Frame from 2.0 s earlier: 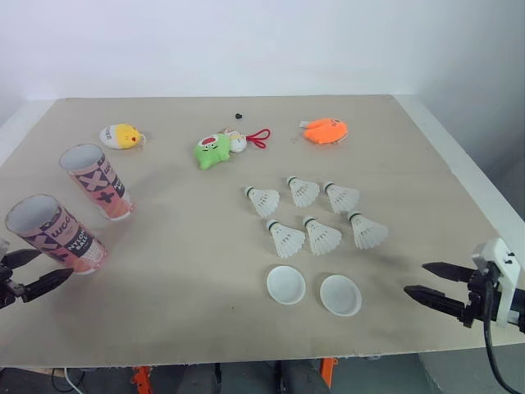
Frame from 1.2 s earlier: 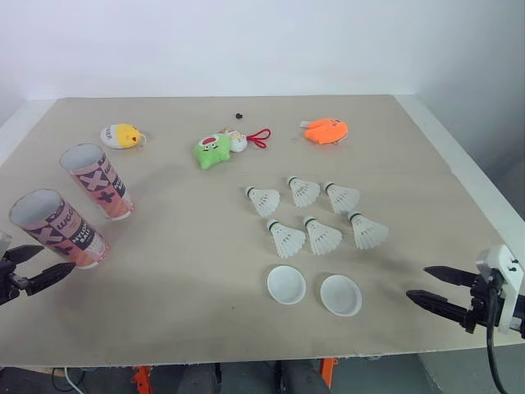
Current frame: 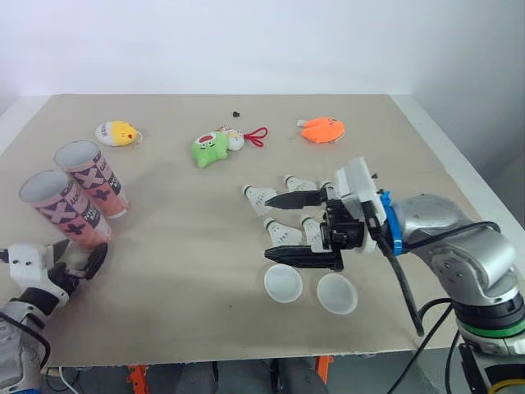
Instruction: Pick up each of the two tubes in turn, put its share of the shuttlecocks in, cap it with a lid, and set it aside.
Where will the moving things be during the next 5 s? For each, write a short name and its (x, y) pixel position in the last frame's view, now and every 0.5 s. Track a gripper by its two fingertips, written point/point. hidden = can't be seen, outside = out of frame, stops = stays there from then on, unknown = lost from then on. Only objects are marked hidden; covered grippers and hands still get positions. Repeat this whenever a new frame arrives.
pink shuttlecock tube: (66, 209) (68, 209) (70, 207) (77, 208) (103, 225) (129, 241) (141, 248) (149, 250) (157, 245) (164, 241) (169, 238)
pink shuttlecock tube: (92, 179) (92, 179) (92, 178) (91, 178) (84, 179) (78, 179) (78, 179) (82, 178) (89, 176) (93, 176) (96, 175)
white shuttlecock: (283, 236) (283, 236) (282, 235) (281, 235) (278, 235) (275, 235) (268, 231) (255, 226) (223, 219) (200, 216) hidden
left gripper: (71, 239)/(107, 243) (79, 227)/(116, 225) (80, 222)/(117, 220) (84, 221)/(118, 221) (98, 236)/(119, 249) (112, 251)/(120, 276) (121, 258)/(128, 285) (130, 260)/(138, 287) (139, 254)/(146, 281) (145, 250)/(152, 276) (151, 247)/(158, 273)
right gripper: (265, 203)/(264, 254) (262, 190)/(255, 233) (262, 190)/(253, 232) (263, 194)/(252, 233) (271, 211)/(252, 242) (279, 229)/(253, 252) (275, 235)/(255, 247) (264, 236)/(253, 239) (237, 227)/(230, 234) (229, 225)/(219, 236) (298, 223)/(272, 249)

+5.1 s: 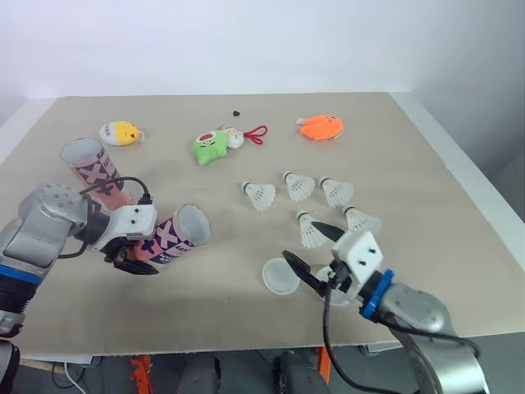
pink shuttlecock tube: (171, 237) (175, 236) (173, 236) (173, 235) (172, 235) (172, 235) (172, 235) (172, 235) (173, 235) (173, 236) (180, 227)
white shuttlecock: (313, 229) (313, 227) (310, 222) (274, 213) (217, 218) hidden hidden hidden hidden hidden hidden
white shuttlecock: (259, 195) (258, 195) (257, 194) (256, 194) (256, 194) (256, 194) (254, 193) (243, 192) (217, 207) (190, 222) (194, 212)
left gripper: (152, 246)/(159, 273) (156, 245)/(165, 270) (155, 245)/(163, 272) (155, 245)/(163, 271) (155, 245)/(164, 270) (155, 245)/(165, 271) (155, 245)/(164, 271) (155, 245)/(164, 273) (156, 246)/(165, 273) (157, 246)/(166, 273) (167, 240)/(177, 266)
right gripper: (312, 222)/(283, 252) (314, 231)/(287, 243) (303, 226)/(292, 226) (277, 221)/(268, 225) (227, 218)/(217, 235) (233, 194)/(214, 233) (262, 198)/(239, 209) (247, 193)/(241, 200) (228, 196)/(223, 217) (209, 199)/(205, 235) (227, 199)/(224, 233)

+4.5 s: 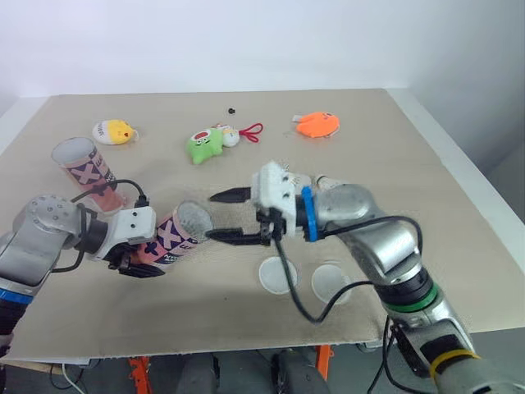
pink shuttlecock tube: (173, 236) (180, 227) (187, 219) (194, 211) (217, 199) (218, 210) stops
white shuttlecock: (190, 222) (194, 212) (197, 202) (200, 192) (214, 178) (216, 192) (215, 193) (217, 195) hidden hidden hidden
round white lid: (278, 276) (278, 276) (279, 276) (279, 276) (275, 273) (279, 274) (253, 199) (224, 181) (221, 185) (217, 189) (215, 190)
left gripper: (157, 246)/(166, 273) (167, 240)/(177, 266) (177, 233)/(188, 259) (187, 227)/(199, 252) (215, 217)/(244, 228) (216, 221)/(245, 231) stops
right gripper: (209, 199)/(205, 235) (227, 199)/(224, 233) (245, 200)/(243, 230) (262, 200)/(262, 228) (267, 238)/(266, 276) (272, 256)/(271, 263) (249, 175)/(247, 180) (217, 158)/(215, 164) (213, 163)/(212, 170) (210, 169)/(209, 175) (207, 172)/(207, 178)

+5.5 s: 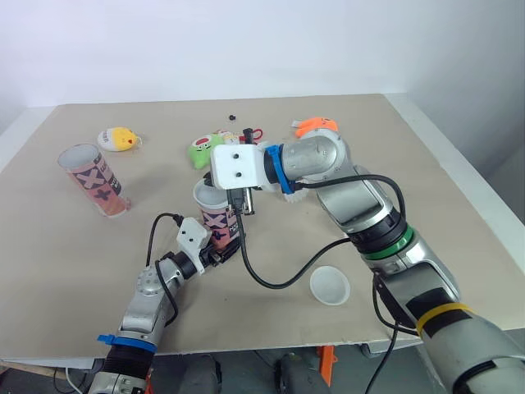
pink shuttlecock tube: (218, 213) (217, 216) (217, 217) (221, 214) (224, 213) (226, 216) (229, 219) (221, 228) (214, 234) (211, 234) (235, 226)
pink shuttlecock tube: (94, 181) (94, 184) (94, 184) (94, 183) (94, 183) (93, 184) (92, 184) (75, 182) (74, 180) (76, 179) (78, 178)
round white lid: (215, 193) (213, 195) (215, 196) (219, 193) (222, 192) (224, 195) (227, 199) (219, 206) (213, 218) (208, 215) (235, 205)
left gripper: (217, 223)/(245, 235) (216, 225)/(244, 236) (216, 226)/(246, 237) (219, 224)/(249, 236) (221, 224)/(250, 235) (223, 227)/(252, 240) (228, 231)/(256, 247) (203, 236)/(217, 268) (210, 239)/(226, 273) (203, 241)/(214, 275) (209, 246)/(218, 281)
right gripper: (204, 176)/(205, 182) (201, 178)/(202, 185) (202, 181)/(202, 187) (210, 169)/(210, 177) (218, 177)/(217, 184) (223, 170)/(223, 184) (232, 140)/(231, 167) (272, 225)/(262, 260) (240, 236)/(227, 273) (237, 234)/(225, 271) (253, 230)/(238, 264)

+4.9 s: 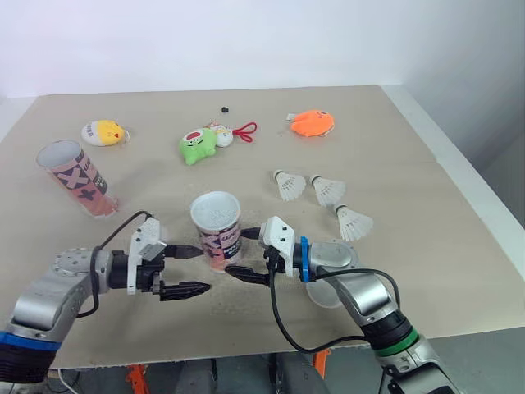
pink shuttlecock tube: (217, 231) (306, 208) (394, 185) (466, 170) (468, 184) (471, 199) (473, 211) stops
pink shuttlecock tube: (77, 178) (80, 177) (84, 176) (86, 176) (84, 177) (83, 179) (83, 178) (90, 171) (97, 163) (98, 161) (109, 170)
round white lid: (215, 210) (314, 185) (413, 161) (493, 144) (496, 161) (499, 177) (501, 190) (503, 191) stops
left gripper: (203, 252)/(212, 286) (233, 224)/(244, 260) (263, 197)/(275, 233) (280, 176)/(296, 211) (249, 182)/(271, 209) (218, 187)/(245, 206) (185, 191)/(216, 203) (146, 188)/(175, 193) (107, 185)/(134, 184) (106, 180)/(132, 178) (113, 186)/(135, 188)
right gripper: (238, 233)/(224, 269) (312, 217)/(293, 241) (386, 200)/(361, 213) (435, 186)/(406, 192) (388, 183)/(359, 197) (340, 179)/(311, 202) (295, 177)/(267, 208) (262, 181)/(238, 214) (228, 185)/(208, 221) (232, 186)/(211, 220) (241, 186)/(222, 214)

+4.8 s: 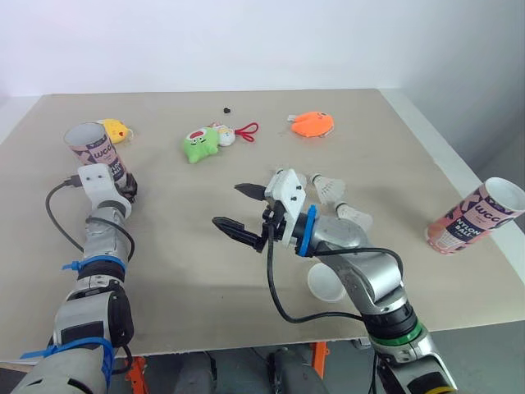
pink shuttlecock tube: (98, 159) (125, 186) (152, 212) (165, 222) (170, 221) (175, 220) (182, 220) (189, 219) stops
white shuttlecock: (291, 182) (290, 182) (288, 181) (274, 183) (242, 190) (210, 197) hidden hidden hidden hidden hidden
white shuttlecock: (354, 218) (352, 218) (350, 217) (350, 217) (351, 216) (352, 216) (354, 216) (355, 217) (357, 218) (353, 205) (265, 203)
round white lid: (506, 194) (505, 192) (505, 191) (505, 190) (505, 190) (505, 190) (506, 191) (506, 191) (509, 193) (496, 185) (498, 185)
left gripper: (106, 176)/(131, 174) (123, 200)/(141, 209) (141, 224)/(151, 244) (150, 234)/(157, 258) (156, 233)/(163, 257) (161, 232)/(169, 256) (167, 231)/(175, 254) (173, 230)/(181, 253) stops
right gripper: (234, 186)/(212, 220) (253, 185)/(235, 206) (272, 183)/(258, 192) (267, 186)/(260, 191) (243, 196)/(236, 202) (220, 206)/(212, 213) (266, 215)/(250, 219) (329, 224)/(304, 223) (347, 211)/(337, 214) (348, 213)/(340, 214) (271, 211)/(264, 217)

